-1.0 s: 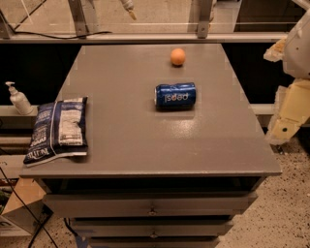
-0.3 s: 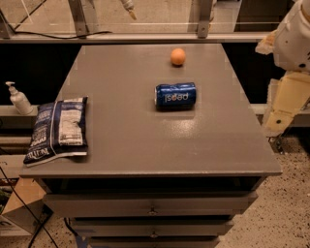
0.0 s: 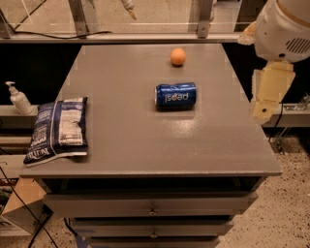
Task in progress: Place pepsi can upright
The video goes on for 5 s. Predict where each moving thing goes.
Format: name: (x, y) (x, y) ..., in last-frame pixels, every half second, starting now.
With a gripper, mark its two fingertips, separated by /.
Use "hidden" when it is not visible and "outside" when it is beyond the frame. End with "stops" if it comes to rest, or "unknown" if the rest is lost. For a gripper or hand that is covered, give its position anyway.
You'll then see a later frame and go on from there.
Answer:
blue pepsi can: (175, 95) (175, 95) (175, 95) (175, 95) (175, 95) (175, 95) (175, 95) (175, 95) (176, 95) (182, 80) (189, 63)
robot gripper: (258, 122)/(239, 41) (234, 111)/(213, 37) (223, 110)/(203, 37) (199, 109)/(183, 42) (183, 107)/(173, 50) (179, 110)/(173, 61) (178, 116)/(174, 72) (175, 116)/(173, 79) (171, 109)/(172, 87) (175, 96)/(174, 71) (180, 78)/(178, 53)

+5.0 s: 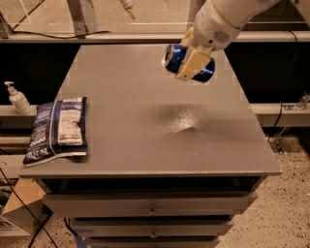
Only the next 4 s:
blue pepsi can: (189, 63) (191, 62) (190, 66) (187, 72) (185, 81) (183, 88) (182, 93) (182, 95) (182, 96)
robot gripper: (180, 78)/(178, 53) (180, 75)/(178, 51) (177, 76)/(177, 53) (174, 81)/(175, 58) (173, 88)/(174, 67) (172, 95)/(174, 75) (171, 100)/(173, 81) (171, 102)/(173, 83) (170, 104)/(173, 84)

